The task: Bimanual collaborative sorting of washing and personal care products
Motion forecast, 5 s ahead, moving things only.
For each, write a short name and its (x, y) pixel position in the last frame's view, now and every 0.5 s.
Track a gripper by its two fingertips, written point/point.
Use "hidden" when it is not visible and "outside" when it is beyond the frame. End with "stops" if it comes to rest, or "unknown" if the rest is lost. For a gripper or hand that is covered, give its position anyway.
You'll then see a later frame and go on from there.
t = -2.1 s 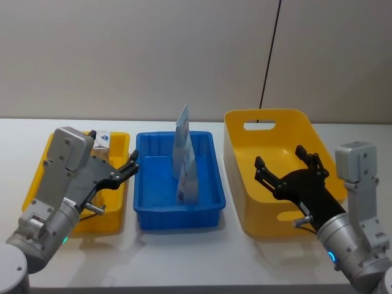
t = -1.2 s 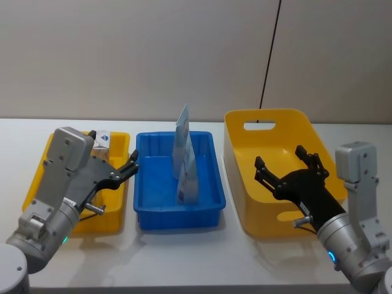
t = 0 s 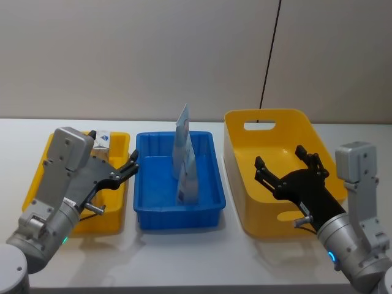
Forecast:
white tissue pack: (92, 186) (92, 186) (92, 186) (92, 186) (92, 186) (92, 186) (92, 186) (92, 186) (91, 186) (96, 181) (101, 176)
robot's left gripper: (95, 133)/(135, 153) (94, 136)/(133, 155) (85, 150)/(123, 167) (79, 163)/(117, 178) (78, 168)/(115, 182) (72, 170)/(109, 182) (69, 173)/(107, 183) (71, 175)/(106, 184) (79, 177)/(99, 182) (82, 178)/(96, 182) (87, 176)/(100, 180)

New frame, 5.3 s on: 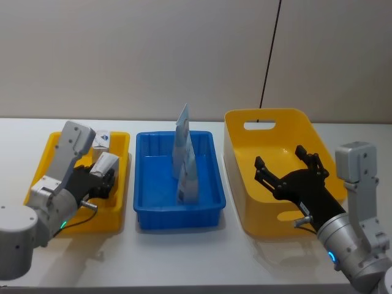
white tissue pack: (104, 173) (101, 158) (97, 145) (96, 139) (117, 140) (146, 149) (173, 166) (189, 179) (195, 184) stops
robot's left gripper: (96, 167)/(109, 172) (108, 143)/(119, 150) (89, 131)/(100, 140) (88, 125)/(99, 135) (108, 122)/(118, 134) (143, 132)/(150, 146) (172, 149)/(177, 164) (187, 161)/(191, 177) (193, 165)/(196, 181) stops

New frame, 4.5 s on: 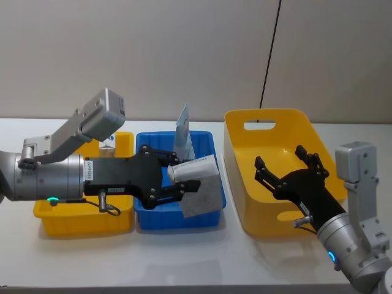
robot's right gripper: (259, 158)/(298, 147) (257, 158)/(297, 146) (251, 160)/(287, 143) (245, 174)/(276, 147) (241, 199)/(263, 161) (230, 214)/(245, 169) (214, 209)/(228, 164) (199, 211)/(211, 167) (191, 209)/(201, 165) (192, 210)/(199, 165) (197, 216)/(200, 172)

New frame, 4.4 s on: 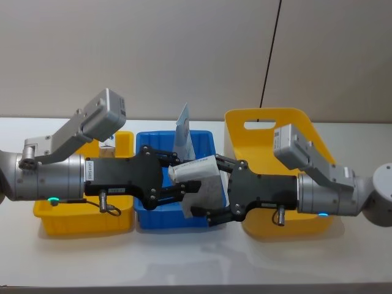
white tissue pack: (197, 186) (197, 187) (198, 188) (198, 189) (202, 189) (206, 188) (213, 185) (236, 171) (258, 152) (282, 135) (305, 125)
robot's left gripper: (195, 167)/(198, 183) (195, 167)/(198, 183) (195, 167)/(198, 183) (195, 167)/(198, 184) (195, 163)/(200, 188) (191, 153)/(200, 196) (175, 144)/(189, 184) (165, 144)/(183, 178) (162, 150)/(182, 180) stops
robot's right gripper: (191, 209)/(198, 164) (197, 216)/(200, 171) (198, 213)/(200, 178) (199, 204)/(200, 187) (198, 205)/(199, 189) (198, 203)/(200, 187) (213, 199)/(217, 184) (233, 185)/(240, 171) (253, 164)/(263, 152) (274, 146)/(287, 137) (299, 135)/(313, 130)

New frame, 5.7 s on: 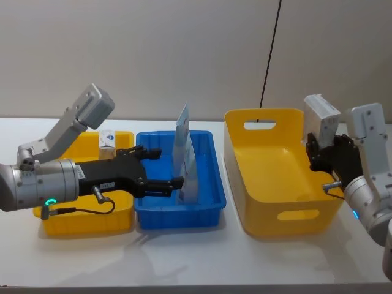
white tissue pack: (320, 123) (322, 124) (319, 127) (293, 198) (292, 203) (292, 203) (292, 203) hidden (292, 203) stops
robot's right gripper: (313, 135)/(327, 131) (314, 135)/(329, 132) (313, 136)/(331, 131) (304, 138)/(341, 129) (299, 140)/(340, 129) (269, 153)/(308, 140) (243, 163)/(281, 148) (216, 170)/(253, 152) (196, 176)/(231, 156) (180, 179)/(214, 158) (169, 175)/(202, 156)

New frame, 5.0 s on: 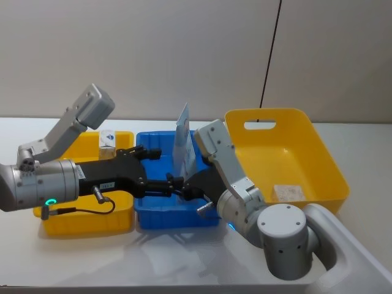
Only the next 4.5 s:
light blue refill pouch: (187, 172) (187, 172) (187, 172) (188, 170) (195, 167) (211, 152) (236, 123) (256, 107) (254, 141) (253, 176)
robot's right gripper: (169, 175)/(202, 156) (170, 169)/(202, 152) (177, 163)/(195, 154) (185, 160)/(189, 158) (191, 156)/(195, 154) (206, 140)/(209, 138) (230, 107)/(233, 105) (269, 81)/(273, 80) (290, 93)/(294, 91) (286, 104)/(302, 98)

